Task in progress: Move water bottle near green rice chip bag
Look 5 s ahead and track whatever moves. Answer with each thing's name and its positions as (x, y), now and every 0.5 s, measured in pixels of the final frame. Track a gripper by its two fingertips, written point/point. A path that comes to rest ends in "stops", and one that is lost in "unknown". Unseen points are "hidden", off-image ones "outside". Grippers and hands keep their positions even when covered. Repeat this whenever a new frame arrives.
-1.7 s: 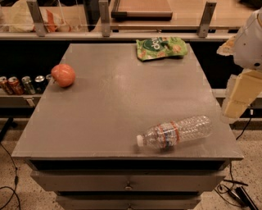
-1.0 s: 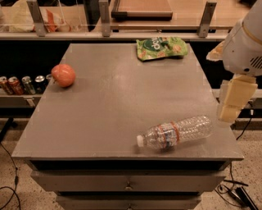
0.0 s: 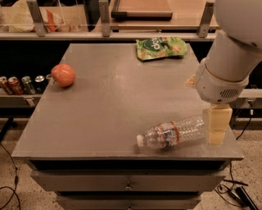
clear plastic water bottle: (176, 132) (176, 132) (176, 133) (176, 134) (175, 133) (180, 117) (181, 111) (180, 106) (178, 91) (176, 77) (172, 69)
robot gripper: (213, 148)/(183, 84) (211, 156)/(180, 92) (202, 152)/(181, 105) (194, 146)/(181, 117) (192, 143)/(181, 120) (194, 127)/(185, 105) (194, 121)/(186, 99) (192, 116)/(185, 94) (188, 101)/(182, 82) (186, 87)/(181, 68) (181, 79)/(177, 61)

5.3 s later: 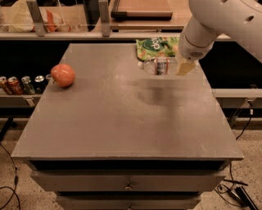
clear plastic water bottle: (169, 66) (168, 66) (160, 60) (155, 55) (154, 54) (154, 54) (154, 55) (155, 56) (155, 58) stops
robot gripper: (178, 75)/(174, 58) (176, 75)/(173, 58) (169, 69)/(165, 52) (162, 63)/(159, 47) (162, 62)/(159, 46) (162, 61)/(158, 46) (162, 61)/(159, 47) (164, 64)/(160, 45) (167, 69)/(159, 36) (169, 71)/(160, 29) (171, 68)/(162, 25)

